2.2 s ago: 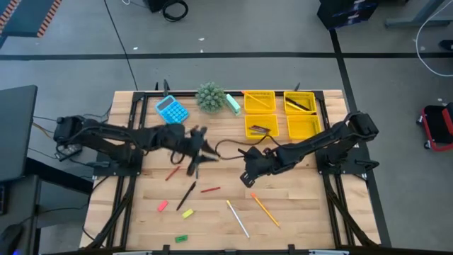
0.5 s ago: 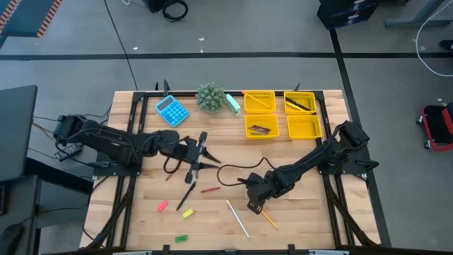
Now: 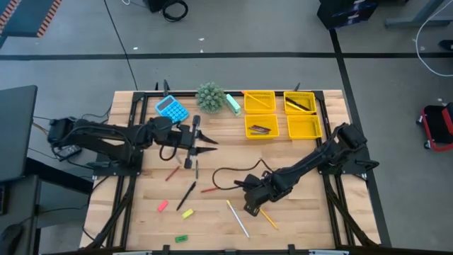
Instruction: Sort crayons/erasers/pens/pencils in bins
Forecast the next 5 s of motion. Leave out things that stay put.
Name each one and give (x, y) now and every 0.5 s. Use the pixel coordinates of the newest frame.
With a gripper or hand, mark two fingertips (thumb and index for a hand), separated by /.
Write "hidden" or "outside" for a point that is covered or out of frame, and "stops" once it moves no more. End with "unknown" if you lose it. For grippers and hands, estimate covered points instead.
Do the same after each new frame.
orange pencil: (265, 210) (265, 210) (265, 210) (268, 208) hidden hidden hidden (254, 94) (253, 93) (254, 95) (256, 98)
robot's left gripper: (218, 144)/(217, 148) (213, 141)/(212, 146) (213, 142)/(212, 147) (213, 143)/(213, 147) (213, 144)/(212, 148) (211, 142)/(211, 145) (212, 155)/(212, 158) (216, 144)/(217, 147) (218, 121)/(219, 124) (213, 108)/(214, 111) (213, 108)/(214, 112)
robot's right gripper: (250, 199)/(254, 193) (249, 202)/(251, 195) (251, 200)/(252, 196) (252, 200)/(253, 197) (253, 197)/(253, 195) (247, 177)/(247, 175) (245, 127)/(246, 126) (239, 87)/(239, 86) (238, 87)/(238, 85) (240, 87)/(241, 86) (242, 92)/(243, 91)

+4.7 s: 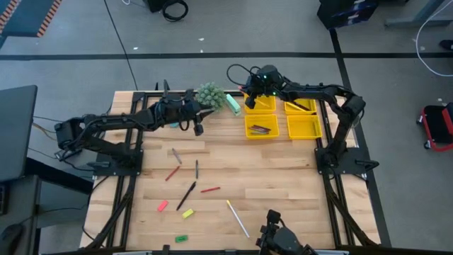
robot's left gripper: (213, 108)/(214, 111) (213, 108)/(214, 112) (214, 114)/(215, 118) (213, 130)/(213, 134) (216, 153)/(215, 160) (210, 161)/(207, 171) (208, 177)/(206, 185) (220, 196)/(217, 204) (229, 206)/(223, 212) (231, 202)/(225, 207) (231, 200)/(227, 204)
robot's right gripper: (241, 90)/(241, 88) (243, 93)/(244, 91) (245, 96)/(246, 94) (241, 93)/(245, 88) (243, 107)/(244, 100) (237, 165)/(236, 157) (253, 172)/(254, 165) (257, 177)/(258, 169) (267, 181)/(270, 173) (271, 181)/(273, 173) (271, 174)/(274, 166)

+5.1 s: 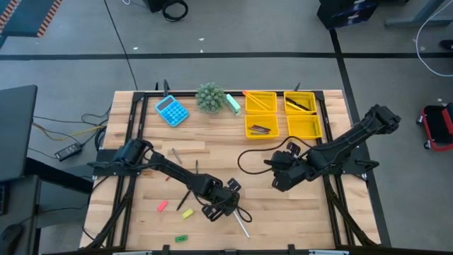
white pencil with yellow cap: (238, 219) (241, 217) (243, 215) (246, 214) (249, 214) (257, 162) (258, 107) (256, 99) stops
human hand: outside outside outside outside outside outside (226, 254)/(232, 249) (226, 249)/(233, 237) (228, 247)/(235, 230) (233, 250)/(240, 233) (237, 252)/(244, 235)
robot's left gripper: (231, 200)/(227, 204) (230, 200)/(229, 202) (230, 199)/(229, 201) (229, 200)/(229, 202) (233, 206)/(232, 208) (239, 163)/(239, 165) (239, 98)/(238, 100) (231, 91)/(230, 92) (237, 86)/(236, 88) (240, 89)/(239, 90) (243, 89)/(241, 91)
robot's right gripper: (272, 169)/(275, 162) (275, 151)/(279, 143) (276, 152)/(280, 144) (276, 159)/(280, 151) (278, 163)/(281, 155) (277, 158)/(280, 148) (282, 140)/(286, 130) (281, 121)/(287, 113) (280, 117)/(287, 109) (279, 119)/(285, 112) (278, 119)/(285, 112)

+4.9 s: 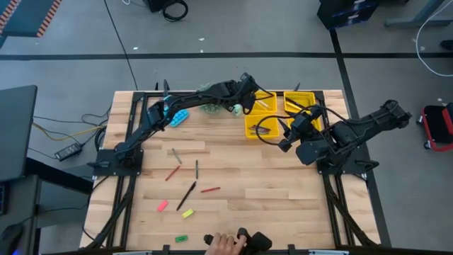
human hand: (237, 252)/(243, 236) (236, 249)/(244, 232) (237, 246)/(245, 228) (237, 245)/(245, 227) (235, 243)/(242, 226) (232, 243)/(237, 225) (229, 242)/(233, 224) (226, 245)/(231, 229) (224, 249)/(229, 237) outside outside
robot's left gripper: (242, 88)/(241, 90) (243, 88)/(241, 90) (243, 89)/(242, 91) (247, 92)/(246, 94) (245, 90)/(244, 92) (245, 89)/(243, 94) (245, 84)/(243, 90) (242, 76)/(243, 81) (244, 86)/(245, 88) (241, 81)/(241, 81) (231, 78)/(231, 79)
robot's right gripper: (278, 119)/(285, 112) (278, 119)/(285, 112) (278, 120)/(285, 112) (279, 119)/(286, 111) (279, 119)/(286, 111) (278, 120)/(285, 113) (276, 136)/(281, 128) (286, 134)/(290, 127) (284, 130)/(285, 125) (279, 115)/(279, 115) (278, 111)/(278, 111)

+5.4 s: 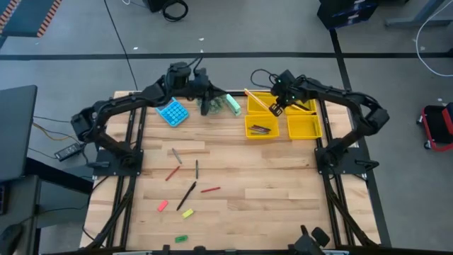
robot's left gripper: (225, 92)/(225, 93) (225, 101)/(225, 102) (225, 101)/(226, 102) (226, 102)/(226, 102) (226, 102)/(226, 103) stops
robot's right gripper: (278, 104)/(278, 104) (280, 104)/(280, 104) (280, 104)/(280, 104) (277, 102)/(277, 102) (276, 102)/(276, 102) (269, 97)/(269, 97) (265, 100)/(265, 100) (263, 96)/(263, 96) (263, 94)/(263, 94) (252, 102)/(252, 102) (252, 104)/(252, 104)

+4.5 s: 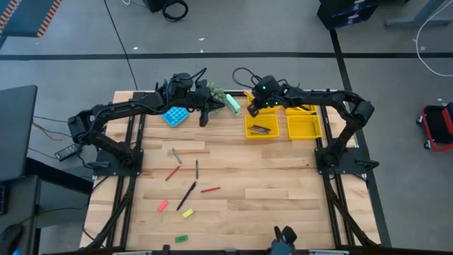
robot's right gripper: (252, 102)/(252, 102) (252, 104)/(252, 104) (252, 100)/(252, 100) (249, 103)/(249, 103) (248, 103)/(250, 101) (256, 112)/(258, 110) (259, 115)/(261, 113) (261, 111)/(263, 110) (260, 112)/(261, 111) (260, 112)/(261, 111) (256, 111)/(257, 110)

